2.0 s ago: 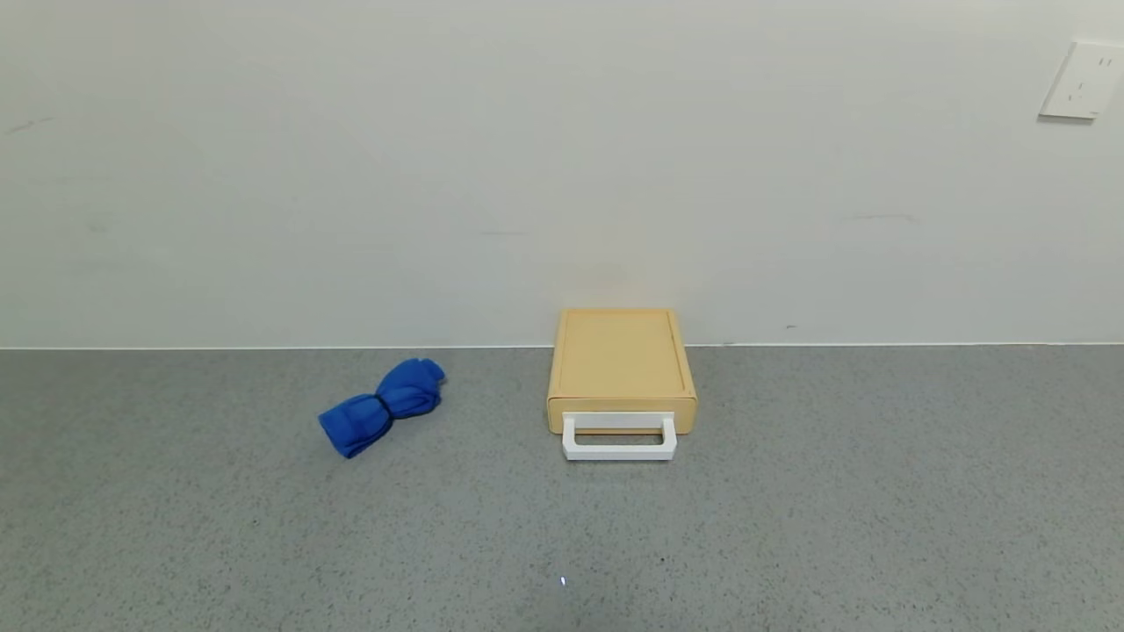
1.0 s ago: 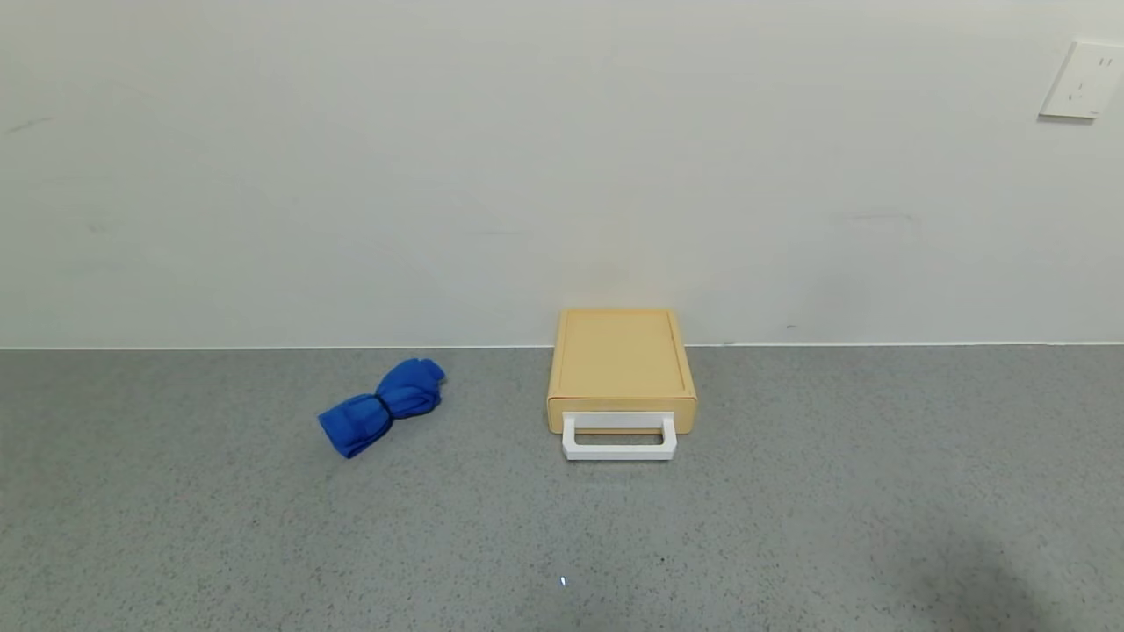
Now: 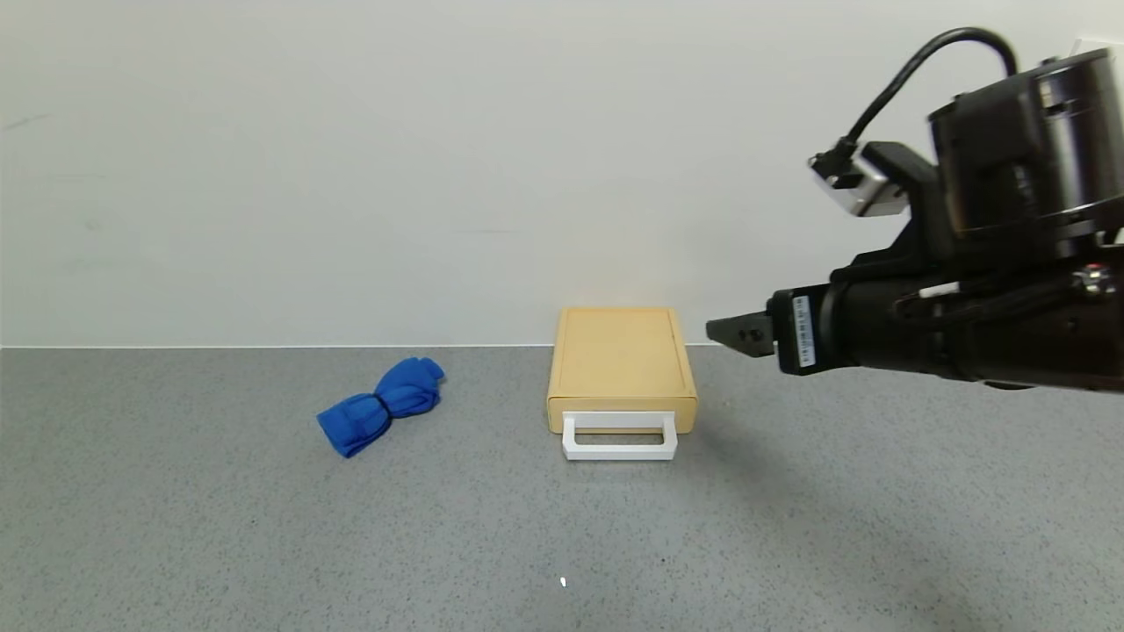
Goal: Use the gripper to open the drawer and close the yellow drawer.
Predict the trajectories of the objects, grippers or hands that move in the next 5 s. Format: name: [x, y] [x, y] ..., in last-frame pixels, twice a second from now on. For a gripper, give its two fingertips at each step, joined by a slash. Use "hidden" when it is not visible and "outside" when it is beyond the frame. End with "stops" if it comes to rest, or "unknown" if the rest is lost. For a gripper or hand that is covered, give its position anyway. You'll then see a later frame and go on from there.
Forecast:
yellow drawer with white handle: [622, 383] [622, 383] [622, 383] [622, 383] [622, 383] [622, 383] [622, 383] [622, 383] [622, 389] [622, 404] [622, 419]
robot's right gripper: [706, 337]/[801, 320] [610, 392]/[703, 382] [589, 421]/[675, 415] [582, 426]/[661, 425] [584, 426]/[659, 424] [588, 431]/[660, 428] [585, 431]/[656, 429] [581, 438]/[653, 436] [585, 451]/[658, 449] [586, 470]/[663, 472] [586, 486]/[665, 490]

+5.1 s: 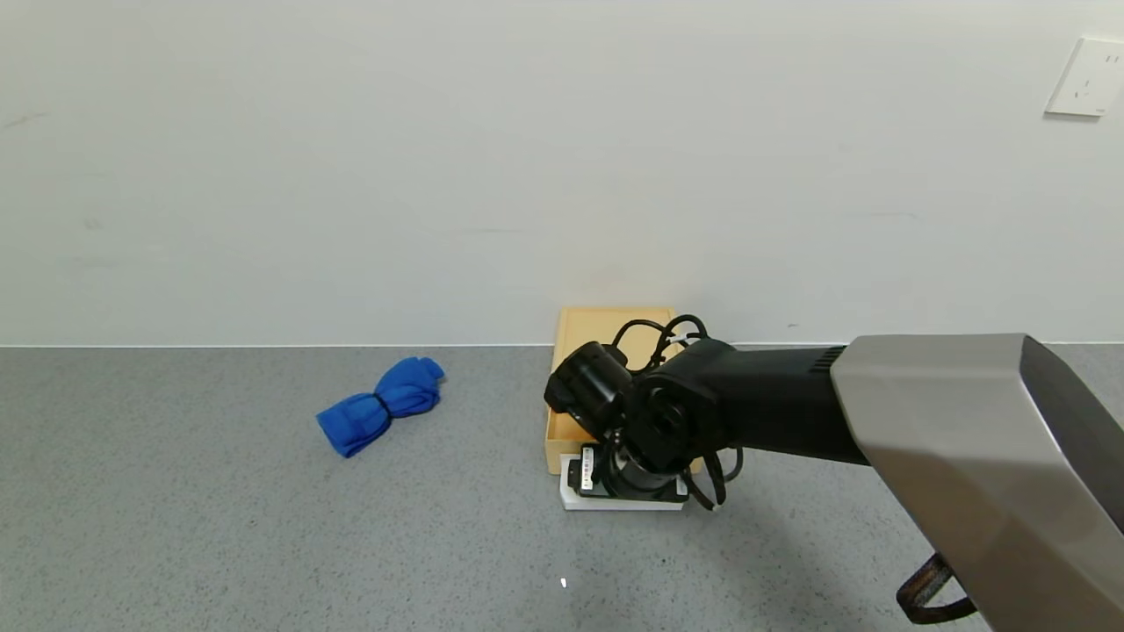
yellow drawer with white handle: [622, 423] [622, 443] [623, 466] [622, 484] stops
robot's right gripper: [587, 491]/[667, 495] [581, 519]/[665, 522] [581, 546]/[671, 548] [573, 562]/[667, 566] [582, 568]/[678, 572] [590, 521]/[694, 521] [642, 459]/[743, 452] [712, 449]/[793, 434] [762, 448]/[832, 428] [768, 451]/[838, 431] [760, 458]/[830, 436]

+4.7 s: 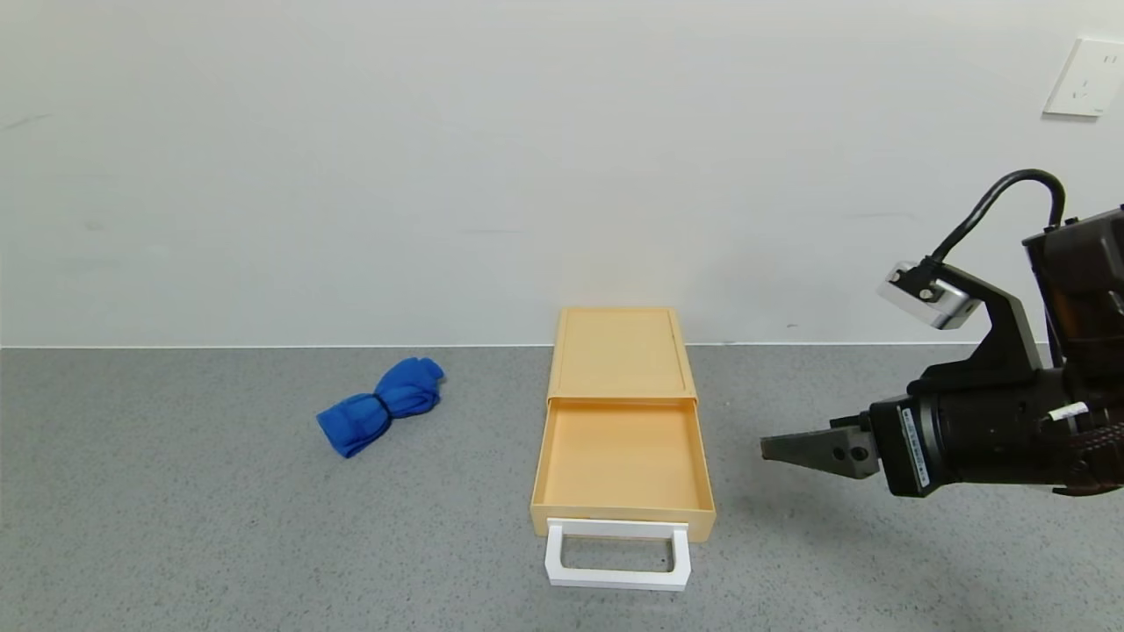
yellow drawer with white handle: [622, 485] [622, 485] [622, 485] [622, 485] [622, 485] [622, 485] [622, 485] [622, 485] [622, 472] [623, 455] [623, 437]
robot's right gripper: [767, 453]/[837, 433] [735, 464]/[812, 440] [655, 489]/[752, 473] [602, 539]/[709, 523] [575, 565]/[679, 558] [577, 547]/[673, 545] [575, 542]/[668, 540] [579, 530]/[670, 528] [578, 509]/[666, 508] [584, 486]/[669, 484] [582, 469]/[663, 466]

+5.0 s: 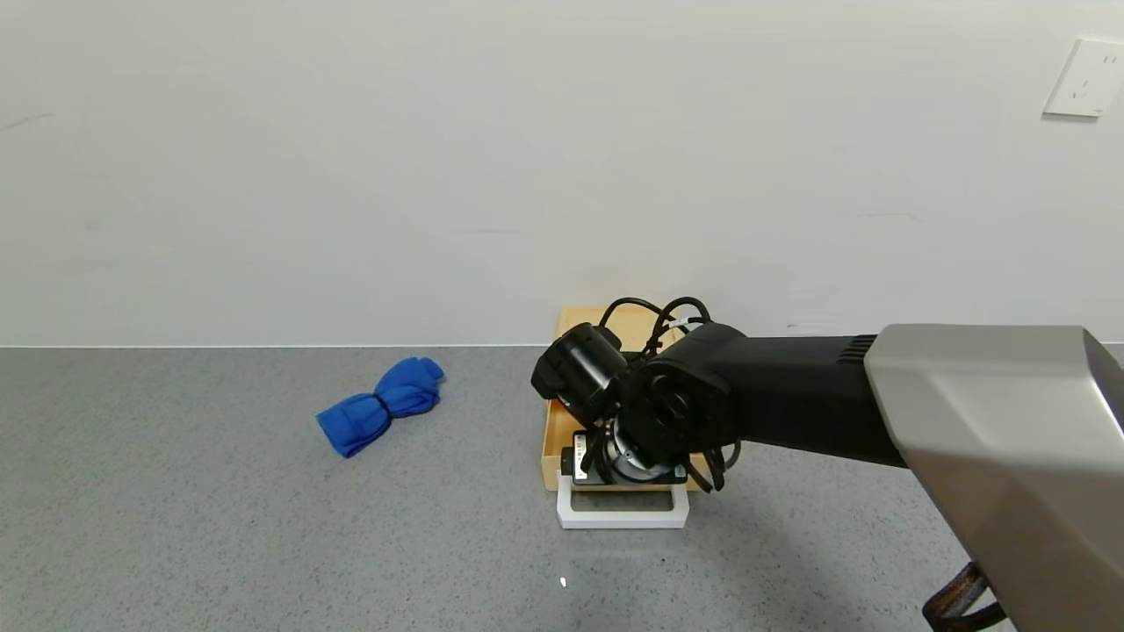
yellow drawer with white handle: [623, 437] [623, 417] [622, 399] [622, 390] stops
robot's right gripper: [582, 469]/[663, 466] [581, 447]/[659, 443] [578, 429]/[652, 423] [580, 420]/[651, 412] [582, 415]/[652, 407] [575, 409]/[648, 400] [599, 352]/[684, 341] [711, 306]/[804, 291] [934, 335]/[1036, 317] outside outside

